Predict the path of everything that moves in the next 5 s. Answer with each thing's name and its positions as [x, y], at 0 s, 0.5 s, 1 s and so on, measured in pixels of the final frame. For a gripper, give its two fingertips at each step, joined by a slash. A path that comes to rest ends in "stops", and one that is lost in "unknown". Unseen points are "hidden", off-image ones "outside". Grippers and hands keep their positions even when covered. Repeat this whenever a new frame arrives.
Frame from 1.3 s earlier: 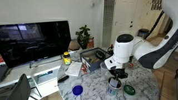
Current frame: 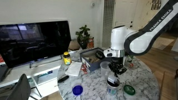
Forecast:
translucent white plastic scoop: [113, 79] [114, 71] [113, 63] [111, 60] [108, 59] [106, 58] [107, 56] [112, 64] [117, 67] [127, 68] [133, 72]
gripper: [116, 77]/[116, 77] [117, 70]/[118, 71] [117, 60]/[117, 60] [115, 59]/[116, 59] [112, 58]/[112, 59] [109, 58]/[109, 58] [109, 55]/[110, 55] [114, 61]/[114, 62] [120, 66]/[120, 66] [128, 64]/[128, 65] [131, 68]/[132, 68]

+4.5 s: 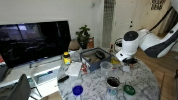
translucent white plastic scoop: [126, 68] [132, 72] [139, 72] [144, 73] stops
gripper: [127, 64]/[127, 64] [131, 68]/[132, 68] [140, 67]/[140, 67] [140, 72]/[141, 72] [138, 72]/[139, 72] [131, 73]/[137, 73] [128, 68]/[137, 69] [129, 63]/[138, 65] [130, 55]/[139, 59] [131, 45]/[139, 51] [132, 43]/[139, 49]

